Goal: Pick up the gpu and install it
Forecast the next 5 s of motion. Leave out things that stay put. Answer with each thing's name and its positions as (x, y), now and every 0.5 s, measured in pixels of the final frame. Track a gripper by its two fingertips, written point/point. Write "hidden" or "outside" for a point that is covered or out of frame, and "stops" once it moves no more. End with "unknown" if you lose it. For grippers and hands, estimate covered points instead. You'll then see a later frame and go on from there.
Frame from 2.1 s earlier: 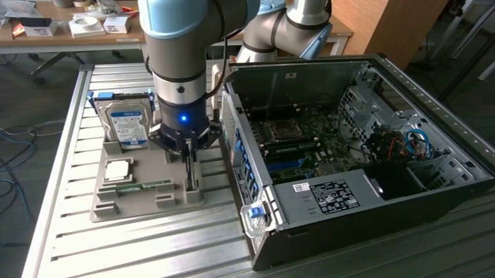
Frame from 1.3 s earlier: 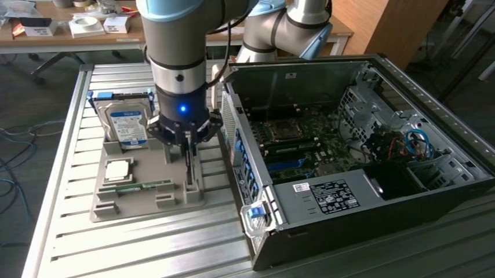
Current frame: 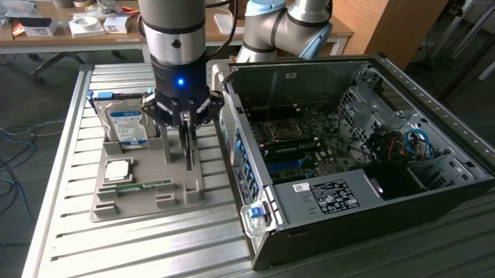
graphics card with black fan: (187, 134) (187, 130) (187, 125) (186, 119) (186, 115) (186, 110) (186, 107) (186, 103) (186, 96) (185, 86) (185, 80)
gripper: (194, 138)/(185, 139) (194, 133)/(184, 134) (193, 128)/(184, 128) (193, 123)/(184, 123) (194, 118)/(184, 119) (194, 114)/(184, 114) (194, 109)/(184, 110) (194, 108)/(184, 109) (193, 98)/(183, 99) (193, 89)/(182, 90) (192, 83)/(181, 84)

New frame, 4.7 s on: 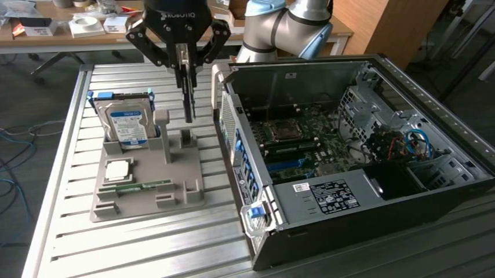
graphics card with black fan: (185, 83) (185, 80) (185, 80) (195, 79) (206, 79) (218, 77) (232, 76) (245, 75) (258, 75) (270, 74) (282, 73)
gripper: (192, 86)/(182, 87) (192, 82)/(181, 83) (192, 82)/(181, 83) (198, 82)/(187, 83) (209, 81)/(198, 82) (220, 80)/(210, 81) (234, 79)/(223, 79) (247, 78)/(237, 78) (259, 77)/(250, 77) (272, 75)/(263, 76) (284, 74)/(275, 75)

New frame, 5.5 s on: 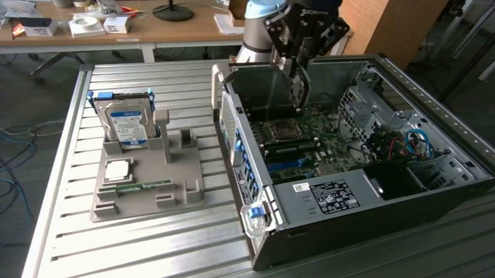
graphics card with black fan: (295, 72) (305, 71) (314, 70) (322, 69) (329, 69) (332, 68) (334, 68) (337, 68) (338, 68) stops
gripper: (296, 74)/(287, 74) (307, 73)/(299, 73) (319, 72)/(310, 72) (329, 71)/(321, 71) (337, 70)/(329, 71) (339, 70)/(331, 71) (343, 70)/(335, 70) (345, 70)/(337, 70) (346, 70)/(339, 70) stops

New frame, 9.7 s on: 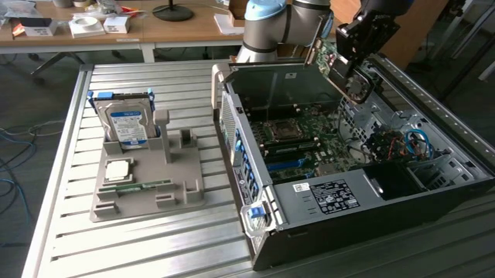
graphics card with black fan: (341, 69) (340, 70) (339, 71) (337, 72) (336, 73) (335, 74) (335, 75) stops

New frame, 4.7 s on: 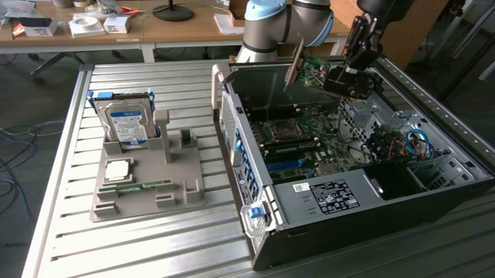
graphics card with black fan: (334, 78) (334, 79) (335, 80) (335, 81) (336, 82) (336, 83) (336, 84) (335, 85) (332, 85) stops

